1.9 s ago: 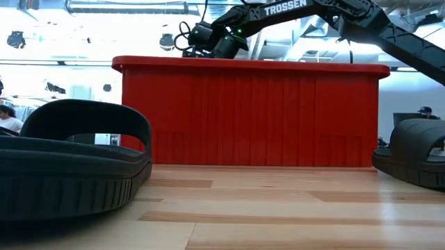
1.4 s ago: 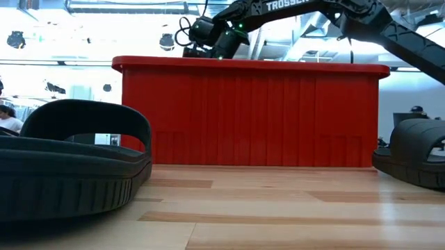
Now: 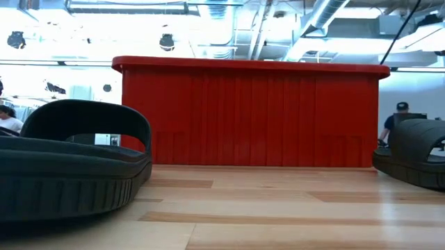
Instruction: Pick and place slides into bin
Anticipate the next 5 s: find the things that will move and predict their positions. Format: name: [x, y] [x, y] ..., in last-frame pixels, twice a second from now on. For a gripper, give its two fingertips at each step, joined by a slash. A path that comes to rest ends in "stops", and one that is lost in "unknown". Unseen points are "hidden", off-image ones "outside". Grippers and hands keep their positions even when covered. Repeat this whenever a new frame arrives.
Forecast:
robot's left gripper: outside outside outside outside outside [112, 0]/outside [116, 58]/[112, 55] [123, 57]/[119, 48] [105, 102]/[98, 94] [98, 129]/[92, 126] [106, 141]/[100, 138]

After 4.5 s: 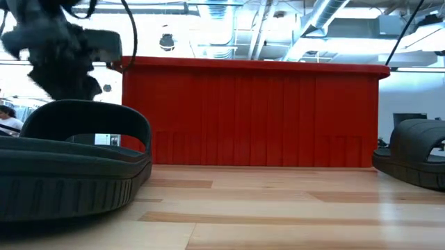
black slide sandal: [66, 161] [66, 161] [65, 140] [64, 113] [66, 138] [113, 110] [186, 20] [202, 9] [216, 0] stops
robot's left gripper: [98, 129]/[92, 126] [106, 141]/[100, 138] [103, 151]/[98, 150] [105, 173]/[102, 174] [100, 156]/[100, 156] [113, 105]/[113, 105] [151, 39]/[151, 39] outside [183, 4]/[183, 3] stops

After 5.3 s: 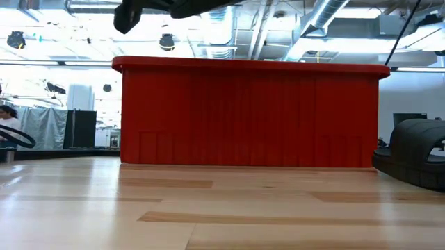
black slide sandal: [218, 0] [226, 2] [228, 6] [247, 5] [266, 11] [281, 49] hidden hidden hidden hidden hidden
robot's left gripper: [185, 4]/[185, 4] [184, 6]/[184, 6] [182, 10]/[182, 9] outside outside outside outside outside outside outside outside
robot's right gripper: outside outside [234, 5]/[234, 5] [266, 5]/[266, 5] [271, 14]/[271, 14] [283, 54]/[283, 54] [289, 87]/[289, 87] [285, 103]/[286, 103] [284, 105]/[284, 105] [283, 105]/[285, 104] [281, 107]/[283, 105]

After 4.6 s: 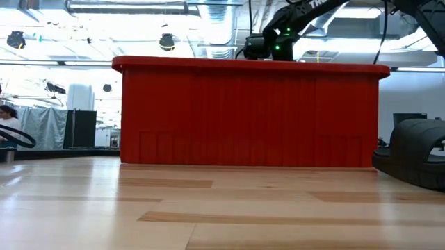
robot's right gripper: [283, 105]/[285, 104] [281, 107]/[283, 105] [281, 107]/[284, 106] [281, 108]/[285, 106] [280, 109]/[284, 107] [276, 112]/[279, 110] [280, 73]/[284, 72] outside outside outside/[425, 6] outside

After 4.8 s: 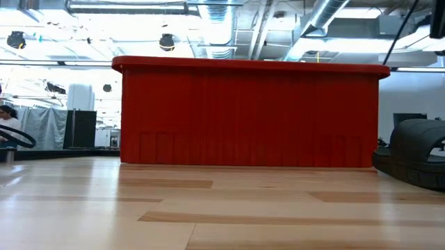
black slide sandal: [423, 156] [423, 156] [423, 156] [423, 156] [423, 156] [423, 156] [426, 152] [430, 144] [428, 109] [365, 25] hidden

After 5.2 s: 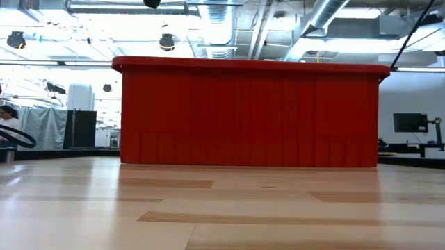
black slide sandal: hidden [271, 8] [265, 48] [280, 78] hidden hidden hidden hidden hidden hidden hidden
robot's right gripper: outside outside [266, 19]/[266, 19] [297, 54]/[297, 54] [297, 84]/[297, 84] [303, 108]/[303, 108] [306, 114]/[305, 114] [308, 114]/[304, 114] [314, 113]/[306, 112] [303, 89]/[296, 88] [296, 49]/[292, 47]

